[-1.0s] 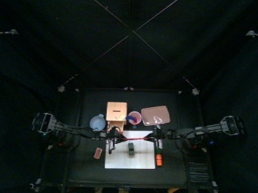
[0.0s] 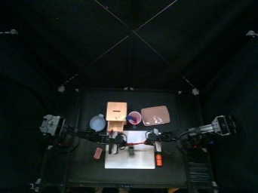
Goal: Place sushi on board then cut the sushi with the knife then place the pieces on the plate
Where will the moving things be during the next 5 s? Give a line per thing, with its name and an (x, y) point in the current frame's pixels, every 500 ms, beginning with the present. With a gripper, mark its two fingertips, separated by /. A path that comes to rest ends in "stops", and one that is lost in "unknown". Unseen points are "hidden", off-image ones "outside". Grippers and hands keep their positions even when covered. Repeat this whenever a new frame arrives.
robot's right gripper: (145, 143)/(145, 142) (145, 144)/(144, 142) (144, 144)/(144, 142) (144, 144)/(144, 142) (142, 144)/(142, 142) (141, 140)/(141, 139) (142, 147)/(142, 145) stops

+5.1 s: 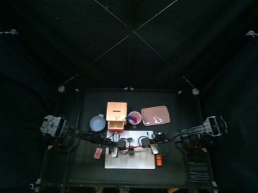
red plastic knife: (135, 147) (136, 147) (135, 147) (134, 147) (135, 146) (137, 149) (138, 150) (137, 151) (136, 153) (136, 154) (139, 151)
robot's left gripper: (126, 151)/(125, 153) (126, 151)/(126, 154) (126, 152)/(126, 154) (125, 151)/(125, 153) (126, 150)/(125, 153) (126, 154)/(126, 156) (126, 154)/(126, 157) (126, 154)/(125, 157) (126, 156)/(125, 159) (127, 156)/(126, 159) (128, 151)/(126, 159)
robot's right gripper: (143, 146)/(143, 144) (143, 146)/(143, 144) (143, 146)/(143, 145) (142, 145)/(141, 143) (142, 145)/(141, 143) (144, 149)/(144, 147) (144, 150)/(144, 148) (144, 150)/(144, 148) (144, 153)/(143, 151) (144, 153)/(143, 151) (144, 151)/(144, 149)

